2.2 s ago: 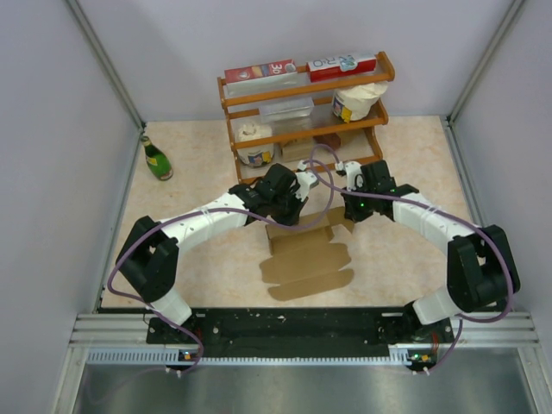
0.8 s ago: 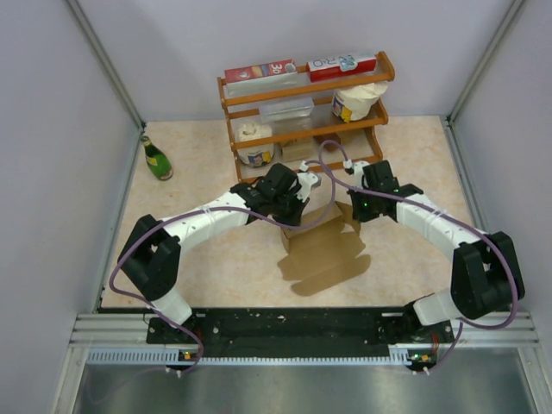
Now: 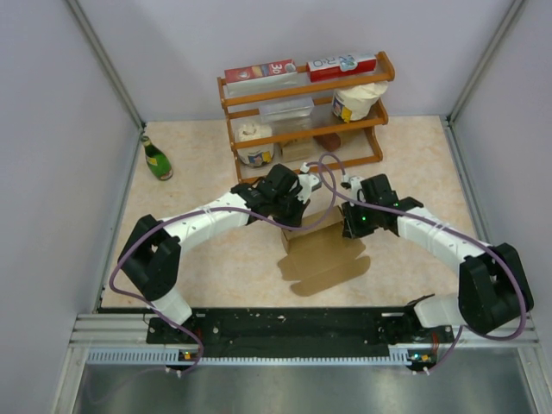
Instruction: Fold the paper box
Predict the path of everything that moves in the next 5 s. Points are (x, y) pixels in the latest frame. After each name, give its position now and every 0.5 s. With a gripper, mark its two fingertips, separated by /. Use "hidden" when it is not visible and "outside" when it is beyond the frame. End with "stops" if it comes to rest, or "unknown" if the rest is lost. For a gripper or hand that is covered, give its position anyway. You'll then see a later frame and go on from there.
brown cardboard box: (323, 250) (323, 250) (323, 250) (323, 250) (324, 250) (324, 248) (324, 246) (324, 245) (323, 243) (321, 241) (319, 239)
robot's right gripper: (343, 235)/(348, 233) (338, 236)/(351, 231) (349, 210)/(368, 206) (356, 213)/(367, 212) (346, 228)/(357, 226) (339, 230)/(351, 227) (334, 222)/(345, 218) (329, 221)/(340, 217) (326, 219)/(337, 214) (322, 213)/(329, 210) (313, 212)/(324, 206)

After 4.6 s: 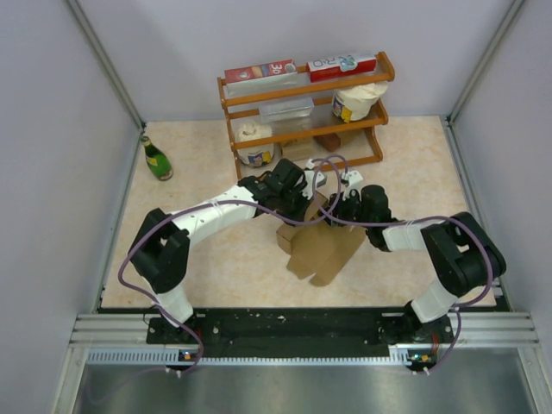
brown cardboard box: (320, 240) (318, 239) (316, 237) (314, 236) (313, 235) (312, 233) (308, 234) (304, 235) (305, 243) (313, 251) (317, 254)
robot's left gripper: (302, 223)/(302, 223) (300, 222)/(300, 222) (295, 206)/(295, 206) (292, 183)/(292, 183) (295, 189)/(295, 189) (294, 193)/(294, 193) (294, 193)/(294, 193) (295, 193)/(295, 193) (301, 197)/(301, 197) (303, 205)/(303, 205) (305, 210)/(305, 210)
robot's right gripper: (318, 212)/(327, 208) (312, 213)/(322, 207) (311, 212)/(321, 206) (309, 211)/(319, 203) (307, 208)/(315, 200) (303, 207)/(310, 199) (303, 208)/(307, 202) (304, 206)/(306, 204) (309, 212)/(310, 211) (322, 218)/(323, 217) (322, 219)/(327, 215)

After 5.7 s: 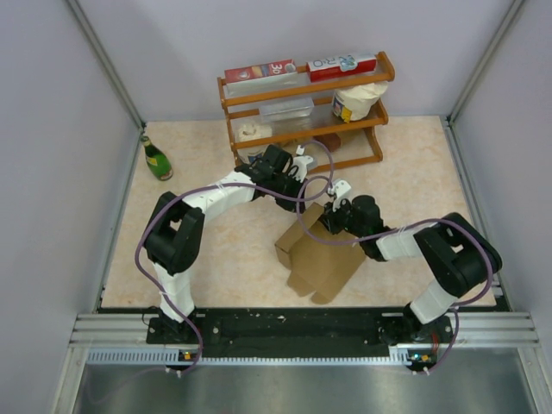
robot's left gripper: (305, 212)/(305, 212) (304, 211)/(304, 211) (305, 214)/(305, 214) (307, 214)/(307, 214) (306, 205)/(306, 205) (316, 214)/(316, 214) (316, 223)/(316, 223) (317, 224)/(317, 224) (315, 215)/(315, 215) (307, 208)/(313, 215) (304, 215)/(320, 236)
robot's right gripper: (317, 215)/(319, 214) (317, 213)/(318, 213) (315, 214)/(322, 209) (321, 221)/(331, 214) (341, 218)/(351, 216) (352, 218)/(358, 218) (354, 218)/(360, 217) (354, 219)/(360, 218) (355, 221)/(368, 220) (362, 223)/(375, 224) (374, 219)/(387, 224)

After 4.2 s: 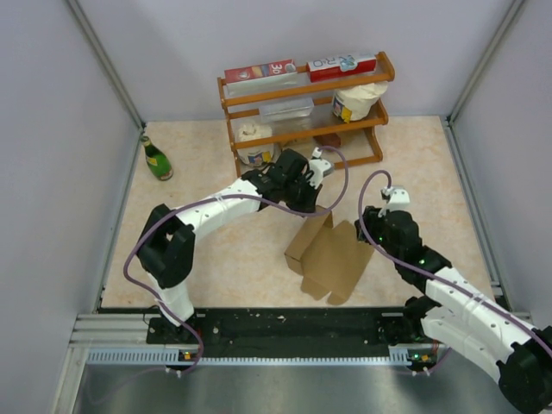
robot's left gripper: (314, 212)/(314, 212) (304, 210)/(318, 226) (308, 213)/(324, 235) (309, 221)/(320, 240) (308, 222)/(314, 233) (307, 221)/(309, 225) (293, 225)/(295, 227) (299, 230)/(301, 231) (300, 231)/(302, 233) (303, 232)/(305, 233) (303, 236)/(309, 239)
robot's right gripper: (357, 221)/(371, 221) (365, 222)/(378, 225) (377, 216)/(389, 222) (376, 217)/(388, 223) (376, 217)/(388, 223) (376, 217)/(387, 223) (374, 211)/(386, 216) (380, 208)/(396, 215) (369, 245)/(386, 257) (362, 258)/(371, 266) (362, 254)/(362, 255)

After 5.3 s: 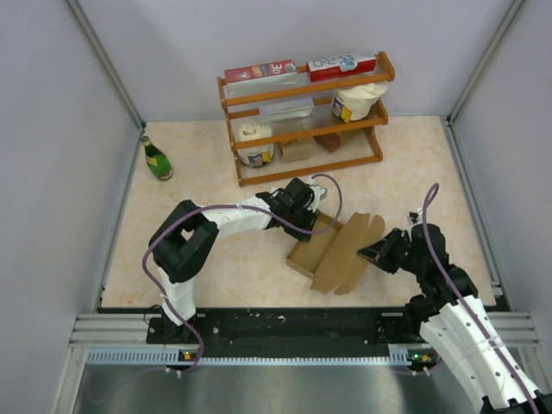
robot's left gripper: (304, 236)/(309, 239) (300, 233)/(315, 241) (294, 213)/(312, 223) (273, 183)/(292, 188) (267, 177)/(286, 178) (270, 182)/(289, 183) (271, 181)/(290, 181) (270, 182)/(289, 182) (267, 184)/(285, 185) (269, 194)/(283, 194) (274, 197)/(277, 197)

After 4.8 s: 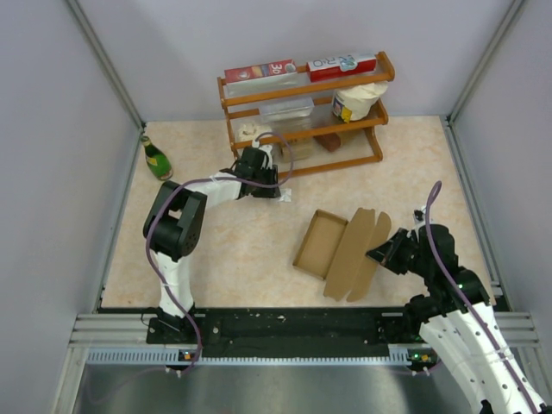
small white plastic packet: (281, 195) (282, 198) (273, 211) (273, 211) (273, 211) (273, 211) (274, 211) (275, 209) (311, 215) (312, 237) (311, 261)
robot's left gripper: (271, 195)/(279, 195) (275, 203)/(275, 203) (278, 190)/(278, 190) (268, 205)/(281, 206) (254, 212)/(270, 207) (261, 212)/(271, 209) (267, 213)/(269, 212) (270, 209)/(270, 209) (310, 209)/(310, 209) (312, 238)/(313, 238) (301, 222)/(308, 227)

